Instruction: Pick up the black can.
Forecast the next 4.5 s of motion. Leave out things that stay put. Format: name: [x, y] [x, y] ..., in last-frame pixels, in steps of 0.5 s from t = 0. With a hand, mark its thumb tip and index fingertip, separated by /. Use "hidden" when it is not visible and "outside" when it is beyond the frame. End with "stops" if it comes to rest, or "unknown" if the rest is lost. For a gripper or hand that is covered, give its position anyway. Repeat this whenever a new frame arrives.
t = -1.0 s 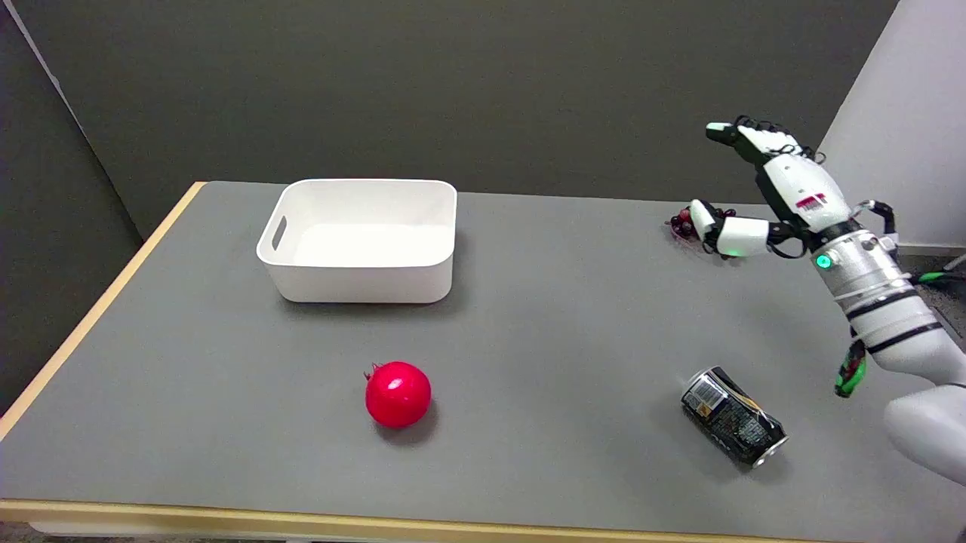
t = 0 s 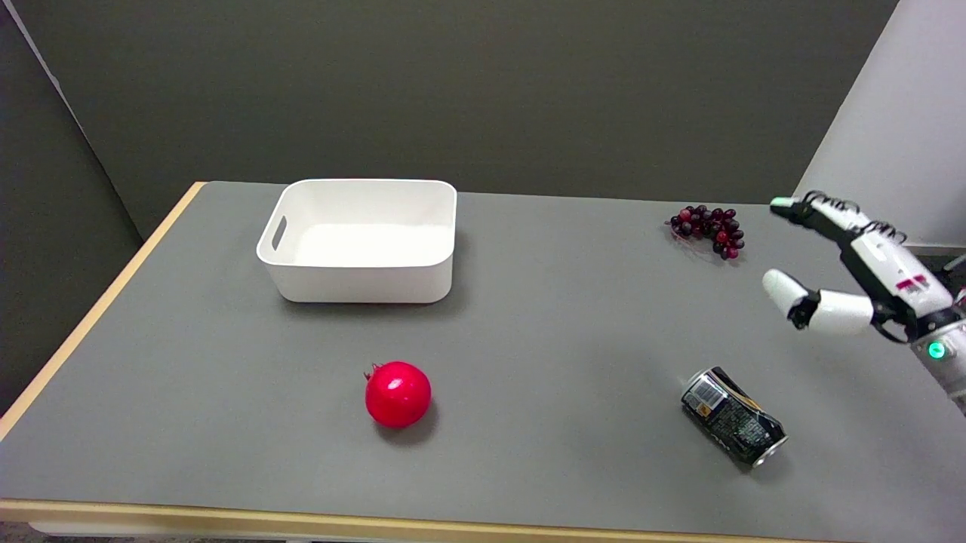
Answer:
white five-fingered robot hand: [768, 278]/[773, 205] [746, 344]/[746, 266] [740, 396]/[742, 308] [736, 414]/[737, 323] [734, 417]/[740, 331] [731, 415]/[746, 336] [721, 414]/[745, 338] [710, 414]/[741, 342] [706, 418]/[740, 355] [709, 416]/[740, 361]

